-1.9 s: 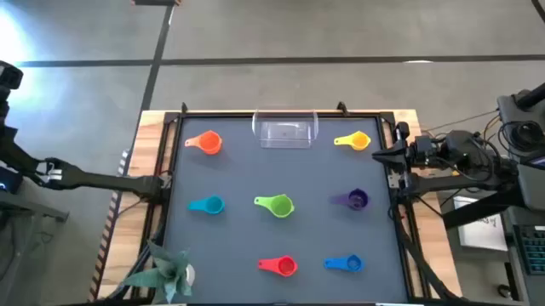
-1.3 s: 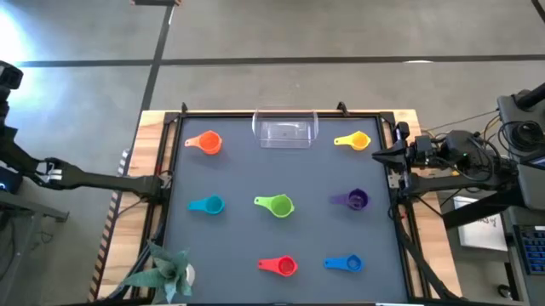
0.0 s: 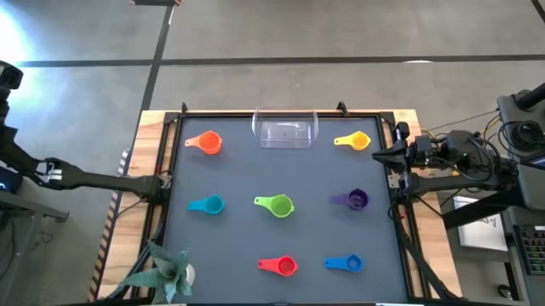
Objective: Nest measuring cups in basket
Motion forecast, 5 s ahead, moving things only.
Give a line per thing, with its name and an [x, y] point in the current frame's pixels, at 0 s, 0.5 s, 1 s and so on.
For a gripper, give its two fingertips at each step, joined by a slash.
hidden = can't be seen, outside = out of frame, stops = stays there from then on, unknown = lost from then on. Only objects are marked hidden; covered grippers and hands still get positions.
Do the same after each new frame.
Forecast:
robot's left gripper: outside outside outside outside [37, 95]/[37, 95] [180, 140]/[180, 140] [214, 158]/[214, 158] [240, 170]/[240, 174] [258, 181]/[257, 194] [269, 196]/[264, 211] [272, 203]/[268, 213]

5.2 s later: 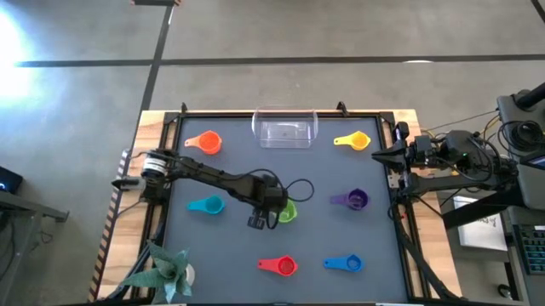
green measuring cup: [279, 208] [263, 184] [247, 162] [228, 149] [209, 136] [203, 136] stops
robot's left gripper: [271, 204]/[269, 210] [267, 197]/[265, 203] [229, 151]/[230, 157] [199, 135]/[201, 141] [195, 134]/[196, 140] [193, 135]/[194, 140] [192, 134]/[195, 142] [195, 133]/[199, 144] [193, 129]/[199, 145] [194, 123]/[201, 140] [210, 132]/[215, 149]

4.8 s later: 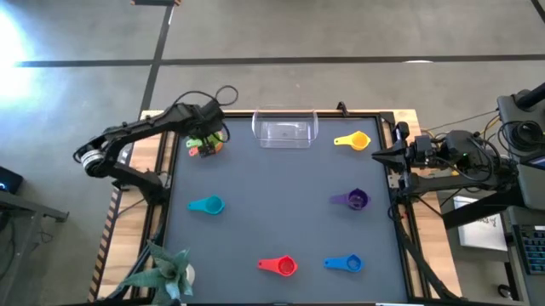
orange measuring cup: [207, 143] [207, 143] hidden hidden hidden [266, 183] [268, 190] stops
green measuring cup: [204, 139] [204, 139] hidden hidden hidden hidden [268, 186] stops
robot's left gripper: [202, 127]/[209, 144] [212, 134]/[217, 151] [220, 144]/[220, 144] [237, 157]/[237, 157] [266, 186]/[266, 187] [271, 196]/[271, 196] [279, 186]/[279, 195] [265, 180]/[265, 192] [233, 186]/[233, 198] [225, 180]/[226, 191] [222, 177]/[222, 187]
robot's right gripper: [359, 160]/[359, 159] [359, 160]/[359, 159] [359, 160]/[359, 159] [359, 160]/[359, 159] [359, 160]/[359, 159] [359, 160]/[359, 159] [359, 160]/[359, 159] [359, 160]/[359, 159] [359, 159]/[359, 158] [354, 150]/[354, 149] [343, 174]/[343, 172]

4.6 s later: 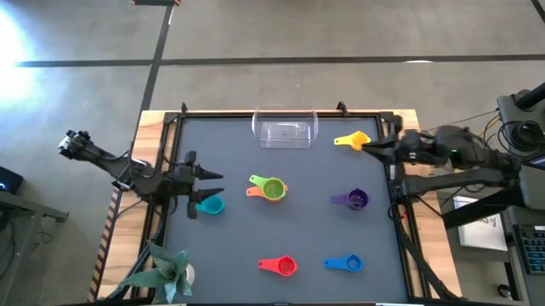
purple measuring cup: [352, 200] [352, 200] [352, 200] [352, 200] [352, 200] [324, 195] [290, 189] [269, 186] stops
robot's right gripper: [346, 152]/[346, 151] [347, 179]/[347, 176] [360, 190]/[362, 180] [359, 195]/[362, 185] [358, 193]/[361, 185] [341, 183]/[341, 183] [287, 174]/[287, 174] [276, 180]/[276, 180] [279, 180]/[281, 176] [292, 162]/[295, 156] [334, 143]/[339, 137]

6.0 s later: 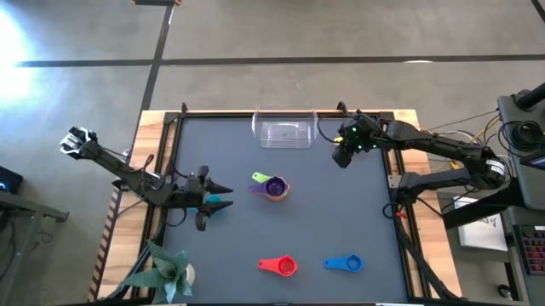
robot's right gripper: [337, 148]/[341, 142] [338, 148]/[343, 143] [341, 146]/[346, 141] [347, 147]/[351, 143] [350, 146]/[355, 140] [354, 153]/[360, 146] [355, 151]/[361, 144] [353, 152]/[358, 146] [351, 152]/[356, 146] [350, 150]/[352, 147] [352, 145]/[352, 145]

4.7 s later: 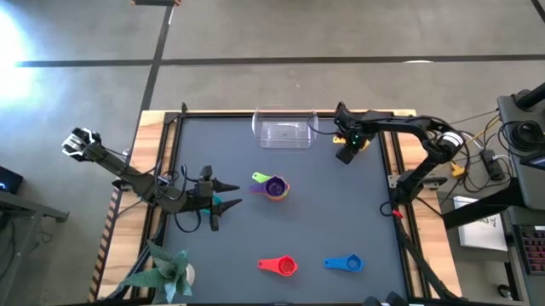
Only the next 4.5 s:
yellow measuring cup: [353, 140] [352, 138] [335, 146] [296, 167] [272, 182] stops
robot's left gripper: [240, 189]/[242, 199] [240, 188]/[241, 198] [240, 188]/[241, 198] [239, 188]/[240, 199] [224, 189]/[226, 200] [223, 188]/[224, 198] [223, 188]/[225, 199] [221, 182]/[224, 192] [210, 172]/[214, 180] [201, 188]/[205, 195]
robot's right gripper: [351, 148]/[351, 147] [352, 144]/[352, 144] [338, 154]/[338, 154] [294, 176]/[294, 176] [272, 192]/[272, 192] [272, 192]/[273, 189] [274, 189]/[276, 180] [279, 187]/[280, 178] [289, 184]/[289, 175] [298, 181]/[298, 172]

